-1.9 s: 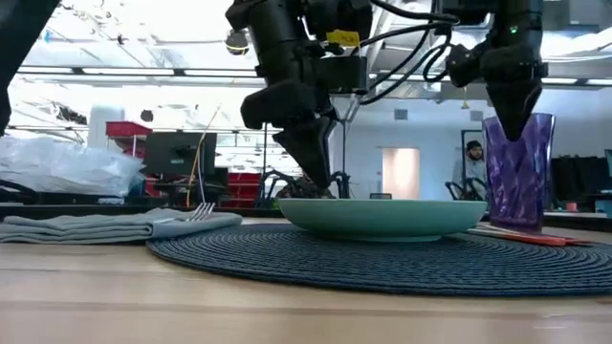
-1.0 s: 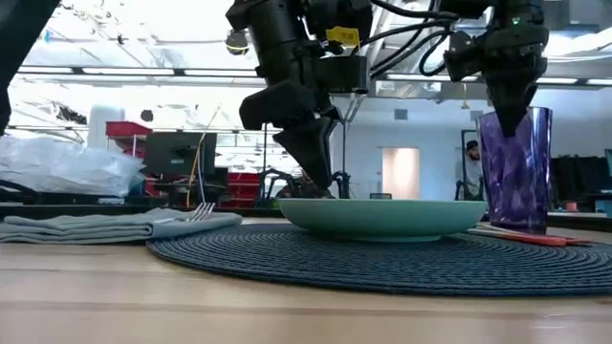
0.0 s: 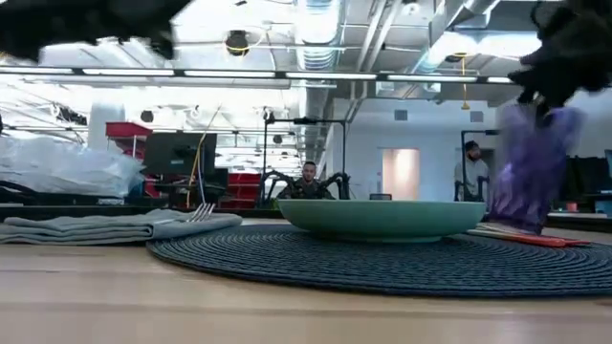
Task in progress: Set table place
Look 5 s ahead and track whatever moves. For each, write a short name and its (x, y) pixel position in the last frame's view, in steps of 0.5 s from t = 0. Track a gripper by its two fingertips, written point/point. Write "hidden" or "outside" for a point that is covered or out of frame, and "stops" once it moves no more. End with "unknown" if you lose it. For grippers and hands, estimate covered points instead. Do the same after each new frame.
purple plastic cup: (531, 169) (538, 171) (559, 172) (564, 172) (557, 185) (537, 200) (536, 202) (540, 202) (542, 202) stops
left gripper: (194, 0)/(170, 58) (153, 29)/(127, 84) (154, 31)/(128, 86) (154, 32)/(128, 87) (154, 32)/(128, 87) (154, 32)/(128, 87) (155, 35)/(128, 90) (155, 35)/(128, 91) (155, 36)/(128, 91) (155, 39)/(128, 92) (155, 41)/(128, 94)
right gripper: (509, 76)/(540, 122) (507, 92)/(534, 133) (506, 92)/(533, 133) (506, 92)/(533, 134) (506, 91)/(533, 134) (506, 91)/(533, 134) (506, 91)/(533, 134) (505, 92)/(533, 134) stops

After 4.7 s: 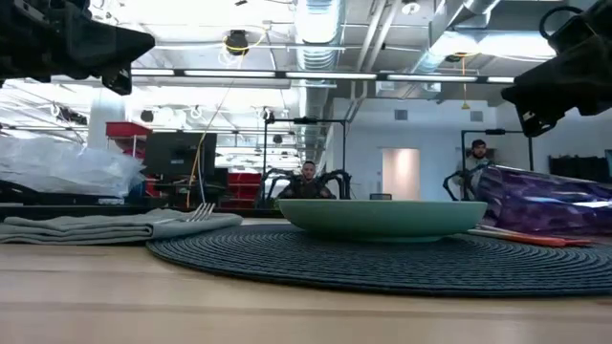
left gripper: (155, 41)/(128, 94) (155, 41)/(128, 94) (156, 42)/(128, 94) (156, 43)/(128, 94) (157, 44)/(128, 95) (158, 45)/(127, 95) (157, 53)/(126, 100) (156, 64)/(125, 107) stops
right gripper: (501, 94)/(531, 135) (501, 94)/(531, 135) (501, 94)/(531, 135) (501, 94)/(531, 135) (500, 46)/(541, 77) (493, 21)/(527, 31) (483, 59)/(490, 50) (479, 105)/(483, 98) (475, 139)/(480, 132) (491, 164)/(492, 159) (507, 169)/(506, 165)

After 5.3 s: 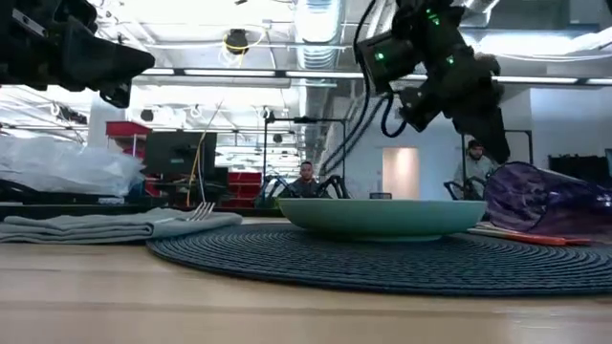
purple plastic cup: (549, 200) (549, 201) (551, 200) (551, 195) (509, 172) (472, 138) (460, 142) (459, 160) (455, 166) stops
right gripper: (502, 162)/(507, 156) (500, 174)/(503, 167) (480, 174)/(488, 166) (519, 195)/(525, 186) (487, 153)/(496, 143) (465, 119)/(475, 111) (461, 127)/(471, 121) (462, 142)/(471, 136) (460, 145)/(470, 141) (454, 140)/(468, 132) (447, 131)/(466, 121)

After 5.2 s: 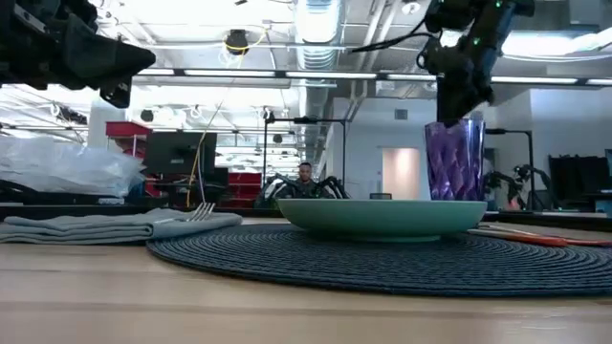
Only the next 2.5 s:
left gripper: (156, 58)/(125, 107) (152, 50)/(127, 104) (149, 43)/(129, 102) (157, 38)/(136, 95) stops
right gripper: (444, 128)/(465, 117) (494, 105)/(506, 124) (544, 81)/(547, 131) (564, 69)/(562, 132) (550, 57)/(550, 129) (546, 58)/(549, 130)

